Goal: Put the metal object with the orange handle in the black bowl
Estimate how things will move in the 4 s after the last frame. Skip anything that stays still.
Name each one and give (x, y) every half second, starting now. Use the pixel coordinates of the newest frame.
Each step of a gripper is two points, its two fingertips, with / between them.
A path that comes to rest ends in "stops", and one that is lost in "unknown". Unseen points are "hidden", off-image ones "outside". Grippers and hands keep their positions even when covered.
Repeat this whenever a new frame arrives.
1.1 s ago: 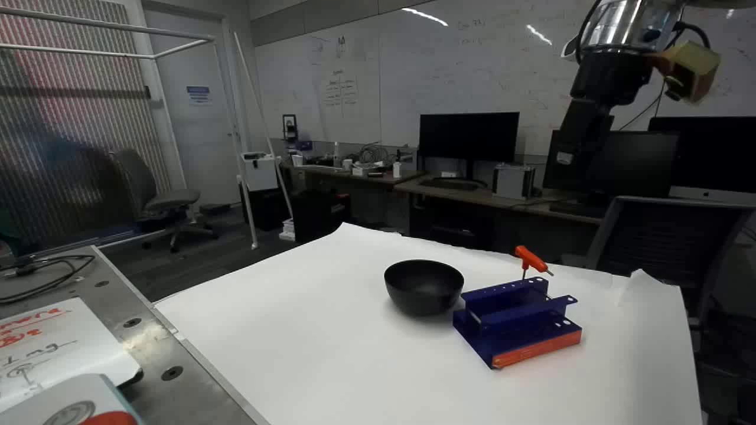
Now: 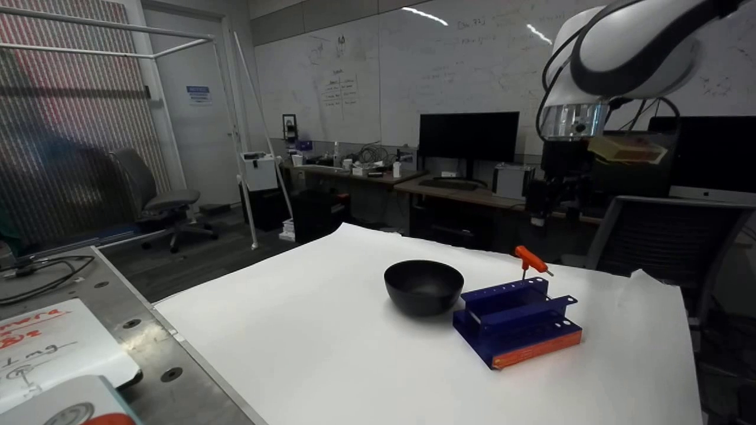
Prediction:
orange-handled T hex key: (528, 273) (528, 273) (528, 273) (524, 270) (518, 228) (491, 181) (463, 231) (446, 260) (441, 274)
gripper: (568, 234)/(540, 241) (561, 256)/(533, 265) (549, 266)/(528, 275) (536, 267)/(530, 270) (533, 217)/(526, 219) (505, 172)/(498, 170) (469, 222)/(463, 220) (458, 268)/(452, 266) (456, 265)/(441, 259)

